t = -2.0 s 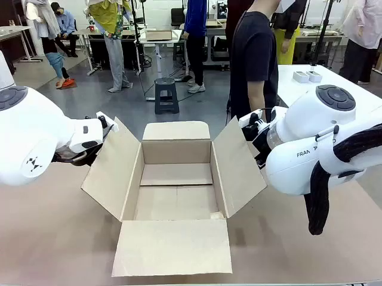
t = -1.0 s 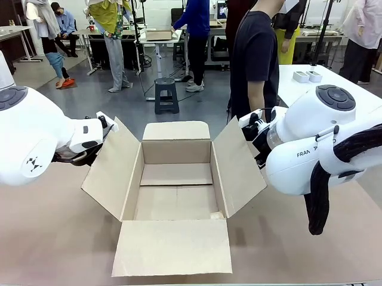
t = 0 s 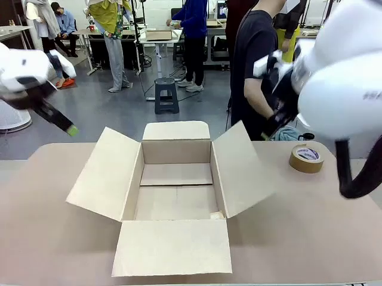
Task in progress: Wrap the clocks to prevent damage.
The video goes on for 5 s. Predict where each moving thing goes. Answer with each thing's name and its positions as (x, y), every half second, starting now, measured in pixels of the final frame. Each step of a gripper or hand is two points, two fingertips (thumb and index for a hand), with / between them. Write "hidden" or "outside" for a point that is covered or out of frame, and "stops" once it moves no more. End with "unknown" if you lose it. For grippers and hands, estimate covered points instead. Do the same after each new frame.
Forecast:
hand on the left: outside outside outside outside outside (345, 88)/(352, 87) (336, 90)/(343, 92) (354, 96)/(362, 100) (373, 94)/(380, 99) (377, 87)/(381, 92) (346, 100)/(352, 105)
hand on the right: outside outside outside outside outside outside (316, 91)/(322, 91) outside outside (334, 67)/(341, 67) (306, 76)/(311, 76)
robot's left gripper: (76, 135)/(57, 120) (62, 115)/(42, 99) (64, 120)/(45, 105) (61, 113)/(56, 102) (49, 83)/(51, 75) (41, 78)/(43, 74) (45, 85)/(47, 79) (51, 86)/(51, 84) (52, 88)/(52, 87) (51, 91)/(51, 91) (51, 92)/(51, 92)
robot's right gripper: (287, 121)/(264, 138) (298, 93)/(271, 112) (297, 101)/(271, 120) (290, 89)/(276, 106) (306, 78)/(298, 88) (308, 72)/(300, 81) (309, 72)/(301, 82) (305, 77)/(299, 84) (299, 84)/(298, 86) (298, 88)/(298, 88) (300, 88)/(300, 88)

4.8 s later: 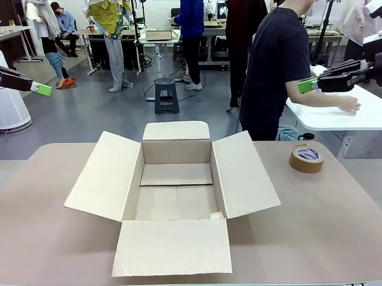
hand on the left: (355, 99)/(360, 105) (334, 100)/(340, 105) (308, 104)/(312, 110) outside outside outside outside outside outside outside (316, 76)/(326, 76)
hand on the right: (312, 75)/(317, 75) (297, 78)/(303, 78) outside outside outside outside outside outside outside outside outside
robot's left gripper: (51, 92)/(51, 92) (51, 92)/(51, 92) (79, 97)/(79, 97) (92, 133)/(92, 133) (90, 124)/(90, 124) (93, 125)/(93, 125) (93, 125)/(93, 125) (95, 126)/(95, 126) (98, 133)/(98, 133) (109, 159)/(108, 159) (108, 169)/(108, 169)
robot's right gripper: (299, 88)/(299, 88) (300, 88)/(300, 88) (265, 126)/(265, 126) (260, 151)/(260, 151) (261, 147)/(261, 147) (245, 161)/(245, 161) (255, 175)/(254, 175) (252, 174)/(251, 174) (248, 181)/(248, 181) (248, 184)/(248, 184) (249, 185)/(249, 185)

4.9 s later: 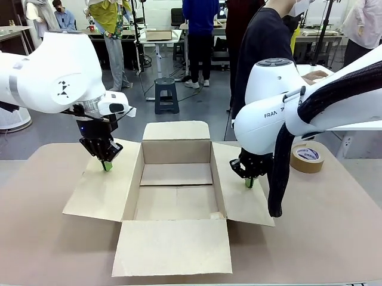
white clocks with bubble wrap: hidden hidden hidden hidden hidden hidden hidden hidden (239, 98) (206, 87) (189, 123)
hand on the left: (316, 76)/(326, 76) outside outside outside outside outside outside outside (225, 90)/(227, 95) (187, 85)/(191, 95) (169, 100)/(171, 112)
hand on the right: outside outside outside outside outside outside outside outside outside (223, 84)/(217, 94) (210, 98)/(210, 106)
robot's left gripper: (109, 168)/(109, 168) (102, 176)/(102, 176) (105, 188)/(104, 188) stops

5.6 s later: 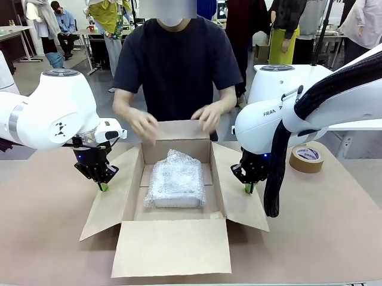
cardboard box: (174, 201) (174, 201) (173, 199) (173, 199) (173, 199) (173, 196) (173, 202) (174, 204) (173, 195) stops
hand on the left: (156, 125)/(156, 136) (144, 138)/(142, 145) (144, 139)/(143, 145) (147, 135)/(146, 142) (162, 123)/(161, 129) (159, 109)/(153, 111) (152, 134)/(146, 143) (126, 210)/(116, 222) (134, 200)/(129, 213) (140, 158)/(137, 168) (143, 115)/(140, 121)
hand on the right: (192, 118)/(200, 124) (215, 141)/(218, 147) (217, 141)/(220, 148) (215, 141)/(219, 148) (207, 125)/(204, 126) (206, 118)/(202, 121) (183, 136)/(191, 144) (177, 141)/(189, 151) (176, 145)/(188, 151) (177, 157)/(192, 167) (180, 170)/(198, 188)
robot's left gripper: (105, 188)/(105, 188) (105, 188)/(105, 188) (89, 175)/(89, 174) (33, 154)/(33, 154) (32, 155)/(32, 155) (6, 149)/(6, 149) stops
robot's right gripper: (249, 191)/(248, 191) (249, 191)/(248, 191) (265, 169)/(265, 169) (312, 155)/(312, 155) (310, 155)/(310, 155) (329, 165)/(329, 165) stops

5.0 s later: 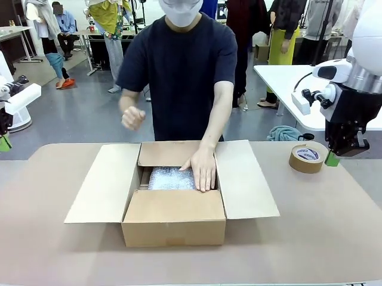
robot's left gripper: (6, 149)/(6, 149) (7, 150)/(7, 149) (31, 166)/(31, 166) (40, 193)/(40, 192) (39, 189)/(39, 189) (45, 193)/(45, 192) (64, 185)/(64, 185) (73, 187)/(73, 187) (85, 188)/(85, 188) (98, 181)/(98, 181) (109, 174)/(109, 174)

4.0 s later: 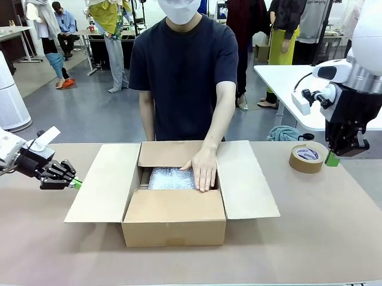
cardboard box: (173, 192) (176, 191) (178, 189) (181, 188) (187, 190) (192, 192) stops
hand on the right: (180, 169)/(198, 188) (180, 170)/(198, 188) (180, 170)/(198, 189) (180, 170)/(198, 189) (182, 171)/(198, 189) (184, 172)/(197, 188) (183, 170)/(197, 186) (180, 127)/(182, 137) (212, 136)/(214, 142) (218, 139)/(220, 146) (218, 140)/(221, 147)
robot's left gripper: (85, 188)/(85, 188) (98, 181)/(98, 181) (109, 174)/(109, 174) (119, 162)/(120, 162) (139, 175)/(140, 175) (149, 173)/(149, 173) (145, 169)/(145, 169) stops

